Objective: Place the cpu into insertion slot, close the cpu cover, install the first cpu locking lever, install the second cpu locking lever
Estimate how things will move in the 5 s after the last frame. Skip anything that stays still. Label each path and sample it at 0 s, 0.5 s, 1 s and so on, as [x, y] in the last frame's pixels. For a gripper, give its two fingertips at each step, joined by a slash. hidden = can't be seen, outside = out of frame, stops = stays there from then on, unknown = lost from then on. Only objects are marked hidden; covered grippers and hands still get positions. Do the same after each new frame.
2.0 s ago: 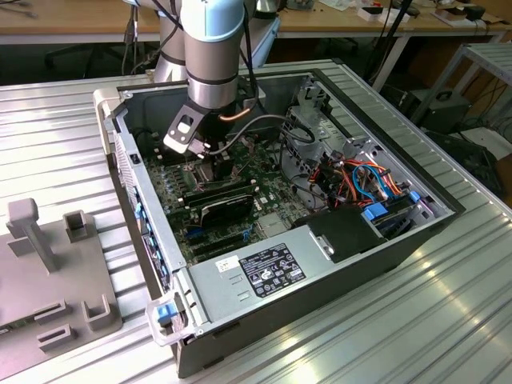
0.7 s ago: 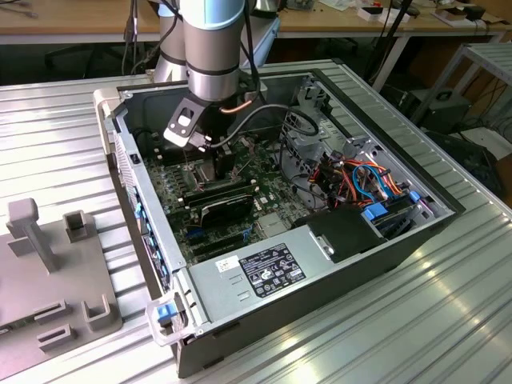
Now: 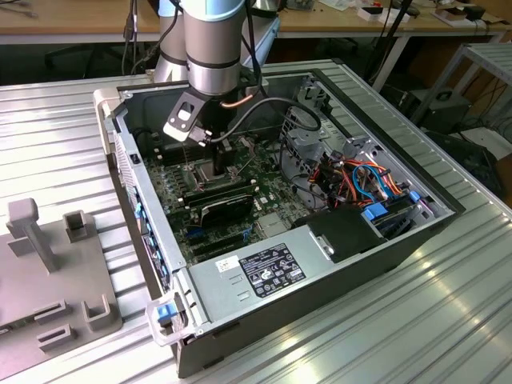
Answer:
gripper: [221, 173]/[211, 156] [217, 169]/[214, 162] [216, 165]/[216, 165] [215, 166]/[215, 165] [212, 166]/[212, 166] [212, 166]/[212, 166] [213, 166]/[212, 166] [212, 166]/[212, 166] [213, 164]/[213, 164] [213, 159]/[213, 159] [215, 158]/[215, 158]

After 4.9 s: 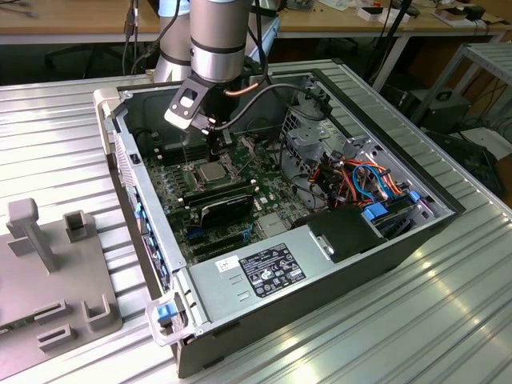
gripper: [215, 159]/[214, 158] [220, 158]/[219, 157] [222, 157]/[222, 157] [222, 155]/[222, 155] [223, 153]/[223, 153] [225, 152]/[225, 152] [228, 152]/[228, 151] stops

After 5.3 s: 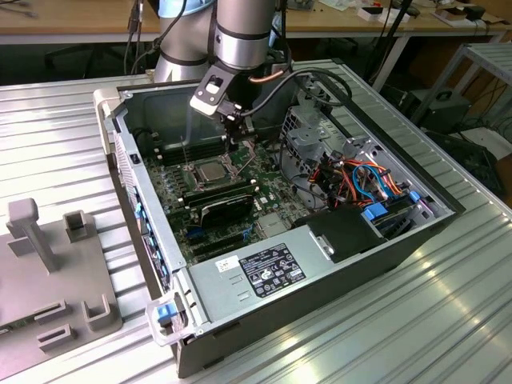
metal CPU cover: [240, 155] [240, 155] [240, 155] [240, 155] [240, 155] [240, 155] [240, 155] [238, 155] [236, 154] [234, 154] [229, 159]
gripper: [234, 148]/[234, 148] [240, 147]/[240, 147] [243, 145]/[243, 145] [250, 141]/[250, 141] [257, 139]/[257, 139] [262, 139]/[262, 139] [260, 144]/[259, 143] [255, 145]/[255, 145] [251, 146]/[251, 146] [247, 148]/[247, 147] [234, 151]/[234, 151]

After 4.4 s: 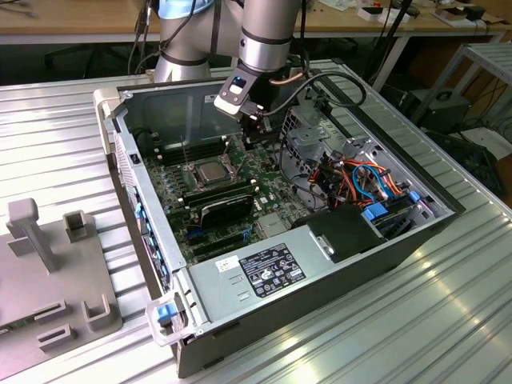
metal CPU cover: [235, 154] [230, 158] [225, 162] [219, 166] [214, 170] stops
gripper: [247, 147]/[247, 147] [234, 151]/[234, 151] [233, 151]/[233, 151] [231, 152]/[231, 152] [230, 152]/[230, 152] [229, 153]/[229, 152] [227, 153]/[227, 153] [226, 154]/[226, 153] stops

